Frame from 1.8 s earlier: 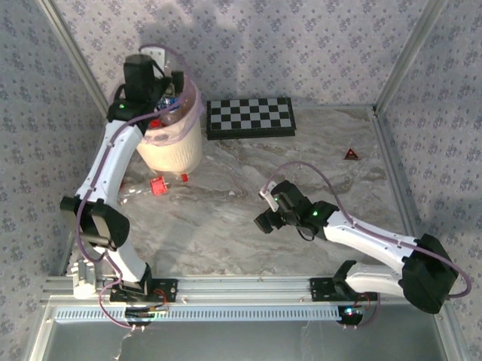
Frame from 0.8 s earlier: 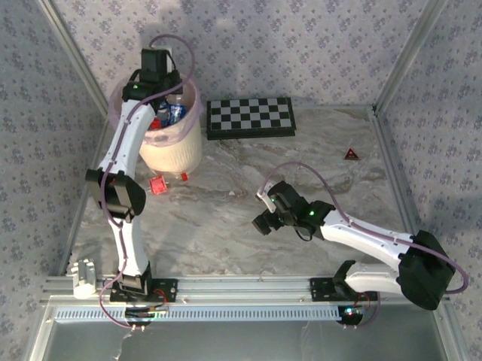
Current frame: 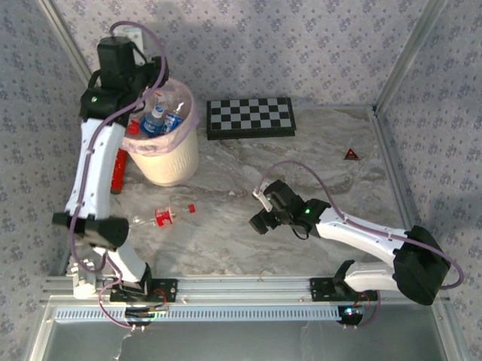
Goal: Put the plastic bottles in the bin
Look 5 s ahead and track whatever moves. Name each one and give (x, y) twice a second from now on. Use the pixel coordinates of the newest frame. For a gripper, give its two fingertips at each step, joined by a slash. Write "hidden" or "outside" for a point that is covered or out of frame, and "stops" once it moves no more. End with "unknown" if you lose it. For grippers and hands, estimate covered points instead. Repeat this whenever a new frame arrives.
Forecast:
clear bottle with red label: (162, 217) (162, 231) (162, 245) (173, 242) (199, 213) (225, 184) (245, 152) (255, 132) (253, 128) (252, 125) (206, 114)
robot's left gripper: (137, 64)/(160, 62) (122, 147)/(146, 139) (115, 171)/(138, 157) (117, 172)/(140, 158) (112, 163)/(134, 148) (121, 148)/(142, 134) (174, 130)/(191, 116) (225, 131)/(244, 118) (240, 118)/(247, 112) (235, 104)/(241, 99) (132, 72)/(140, 66)
robot's right gripper: (254, 219)/(274, 201) (217, 227)/(225, 199) (183, 247)/(179, 219) (185, 253)/(182, 232) (200, 231)/(200, 221) (244, 207)/(247, 200) (284, 172)/(291, 168) (276, 169)/(282, 165) (274, 168)/(280, 164) (260, 176)/(282, 160) (270, 180)/(294, 165)

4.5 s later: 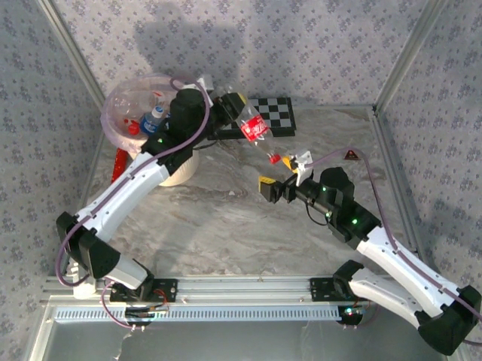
clear bottle with red label: (252, 125) (206, 114) (161, 103) (116, 92) (132, 104) (146, 117) (148, 128) (145, 127) (142, 127) hidden hidden
blue-label bottle with white cap: (152, 123) (152, 122) (152, 122) (152, 122) (152, 125) (151, 127) hidden hidden hidden hidden (147, 110)
robot's left gripper: (234, 104)/(240, 99) (128, 73)/(137, 66) (75, 96)/(79, 86) (87, 82)/(91, 73) (98, 100)/(104, 93) (135, 95)/(145, 93) (146, 102)/(157, 102) (122, 60)/(150, 59) (145, 73)/(146, 73) (134, 105)/(134, 104) (130, 121)/(138, 118)
robot's right gripper: (260, 177)/(283, 160) (270, 180)/(294, 165) (269, 184)/(292, 169) (268, 185)/(291, 170) (266, 186)/(289, 172) (265, 186)/(288, 171) (265, 186)/(288, 171) (264, 186)/(287, 172) (265, 187)/(287, 173) (263, 188)/(285, 174) (262, 189)/(284, 175)

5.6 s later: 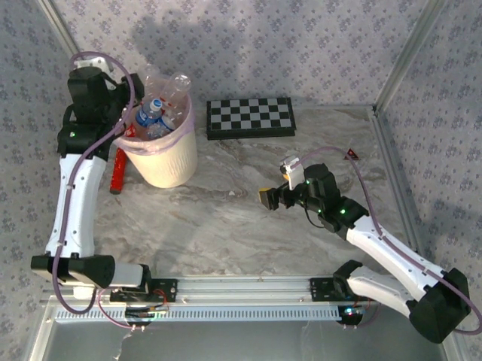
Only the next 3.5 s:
clear bottle with red label: (123, 124) (120, 122) (114, 120) hidden (114, 120) (114, 120) (114, 120) (117, 115)
cream bin with pink liner: (154, 133) (154, 133) (146, 131) (146, 131) (146, 131) (146, 131) (146, 131) (148, 125)
clear bottle with blue label: (165, 124) (165, 123) (160, 120) (159, 120) (159, 120) (159, 120) (159, 120) (161, 114)
robot's left gripper: (115, 87)/(134, 80) (152, 76)/(177, 72) (142, 88)/(160, 82) (124, 121)/(142, 114) (116, 127)/(148, 123) (123, 196)/(152, 190) (126, 187)/(153, 182) (137, 175)/(162, 173)
robot's right gripper: (261, 190)/(283, 176) (260, 191)/(282, 177) (260, 192)/(282, 178) (259, 192)/(281, 178) (281, 174)/(308, 166) (329, 188)/(357, 193) (336, 182)/(363, 188) (324, 174)/(350, 176)

